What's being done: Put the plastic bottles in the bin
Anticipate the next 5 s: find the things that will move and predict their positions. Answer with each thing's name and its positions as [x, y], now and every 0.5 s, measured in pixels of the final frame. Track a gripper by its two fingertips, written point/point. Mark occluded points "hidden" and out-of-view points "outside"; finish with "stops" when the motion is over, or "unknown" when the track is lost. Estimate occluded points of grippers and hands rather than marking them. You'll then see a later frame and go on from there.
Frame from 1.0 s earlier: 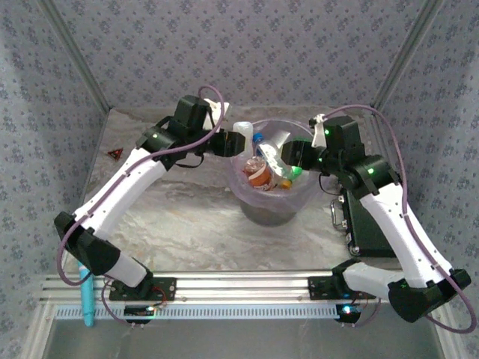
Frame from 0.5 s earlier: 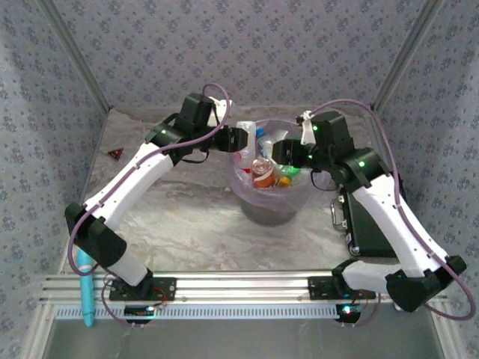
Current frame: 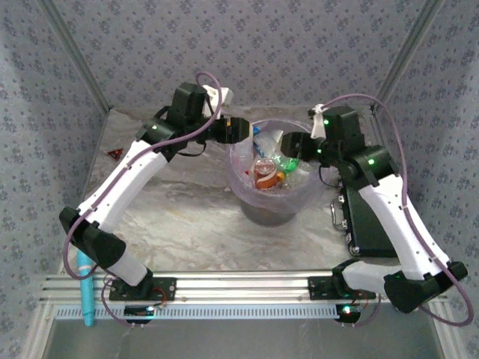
bin with purple liner: [274, 171] [269, 171] [263, 171] [254, 172] [246, 172] [239, 173] stops
frosted white bottle with red cap: [243, 148] [238, 149] [232, 149] [222, 152] [213, 154] [205, 156] stops
clear bottle with blue cap: [268, 148] [262, 148] [256, 148] [246, 148] [237, 149] [231, 149] [235, 151] [233, 148] [232, 146] [242, 147] [256, 150]
bottle with orange-brown label: [265, 174] [266, 178] [266, 181] [259, 181] [252, 182] [247, 182] stops
green bottle: [287, 160] [283, 157] [277, 155] [268, 157] [259, 159] [251, 160] stops
clear bottle with pale label: [268, 150] [260, 155] [252, 159] [243, 161] [233, 162] [226, 164] stops
robot's left gripper: [232, 126]/[248, 128] [214, 131]/[231, 131] [204, 133]/[219, 132] [197, 135]/[211, 133] [199, 136]/[213, 135] [185, 129]/[203, 128] [186, 131]/[204, 129] [191, 134]/[207, 131] stops
robot's right gripper: [285, 142]/[302, 144] [312, 145]/[326, 150] [286, 152]/[298, 155] [269, 145]/[283, 148] [243, 147]/[265, 140] [225, 159]/[245, 149] [250, 149]/[269, 142] [237, 147]/[259, 138] [229, 153]/[244, 144] [242, 150]/[256, 142] [256, 159]/[273, 153]

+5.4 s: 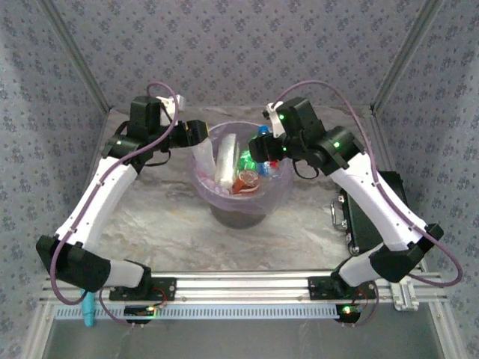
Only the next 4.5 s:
robot's left gripper: [193, 132]/[207, 130] [202, 133]/[214, 132] [204, 131]/[217, 130] [165, 110]/[192, 108] [114, 167]/[141, 156] [125, 179]/[150, 172] [134, 173]/[159, 170] stops
robot's right gripper: [255, 147]/[277, 140] [259, 148]/[273, 144] [256, 145]/[272, 141] [271, 131]/[300, 128] [310, 162]/[337, 164] [311, 175]/[337, 174] [316, 171]/[342, 170] [320, 168]/[345, 169] stops

